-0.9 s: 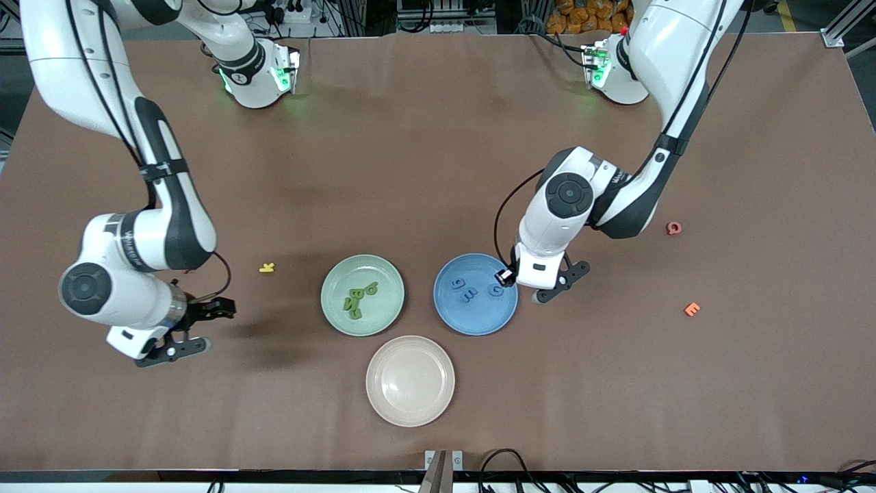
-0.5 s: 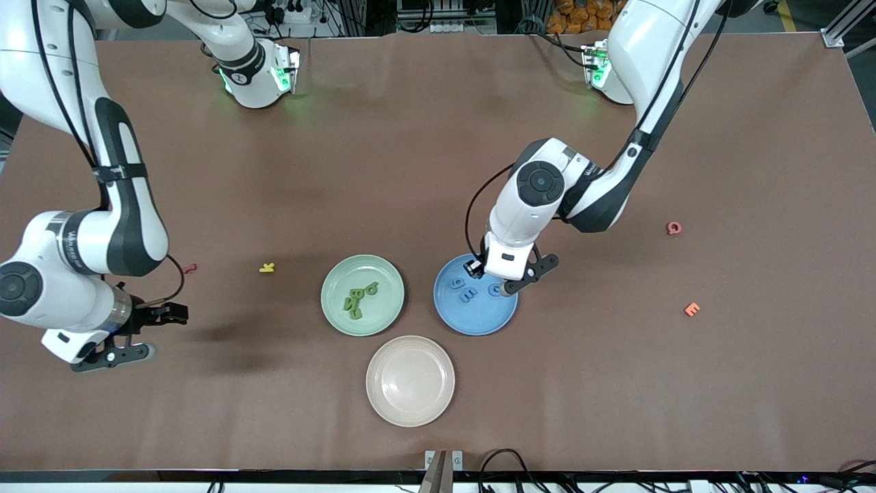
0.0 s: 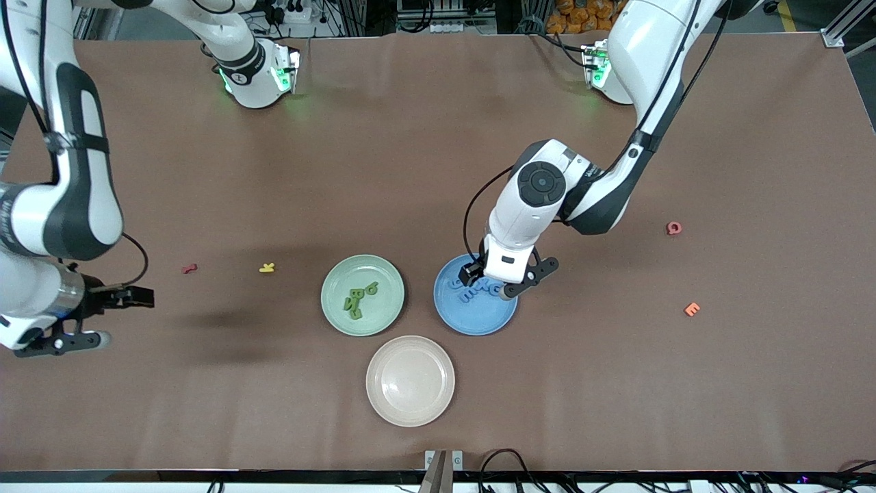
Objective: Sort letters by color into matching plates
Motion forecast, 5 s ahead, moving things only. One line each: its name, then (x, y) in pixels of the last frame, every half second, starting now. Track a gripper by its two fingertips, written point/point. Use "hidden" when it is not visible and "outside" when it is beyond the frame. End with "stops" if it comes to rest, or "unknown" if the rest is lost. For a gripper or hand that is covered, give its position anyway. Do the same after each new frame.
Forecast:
robot's left gripper: (469, 282)/(494, 267) (481, 287)/(515, 269) (519, 281)/(558, 273) (586, 276)/(629, 276) (657, 269)/(703, 277) (680, 267)/(730, 275) (735, 243)/(794, 246) (775, 230)/(838, 226) (743, 192)/(806, 197) (716, 182)/(772, 189) (717, 187)/(773, 192)
robot's right gripper: (104, 308)/(150, 302) (88, 250)/(137, 252) (80, 196)/(135, 198) (72, 170)/(128, 173) (47, 179)/(103, 186) (30, 181)/(86, 190) (35, 191)/(90, 200) (32, 198)/(88, 208) stops

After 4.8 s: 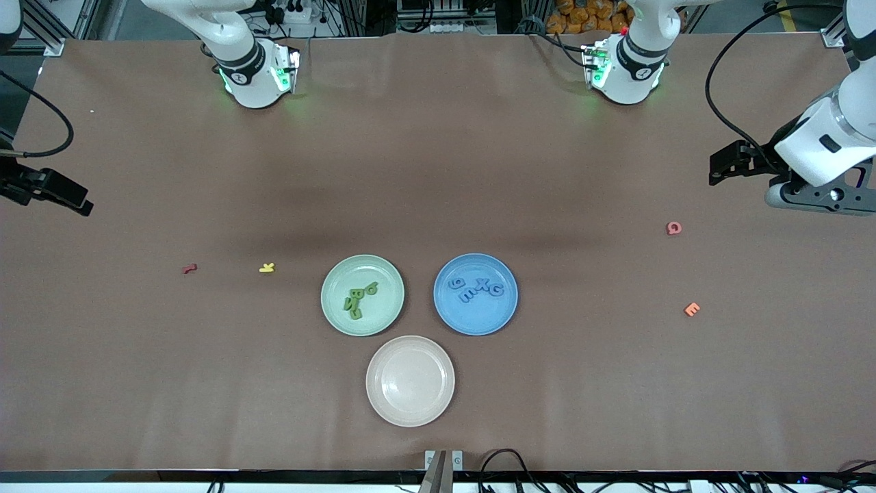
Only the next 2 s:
robot's left gripper: (712, 182)/(767, 188) (735, 195)/(792, 198) (733, 191)/(792, 195) (735, 185)/(794, 190) (742, 185)/(803, 190)

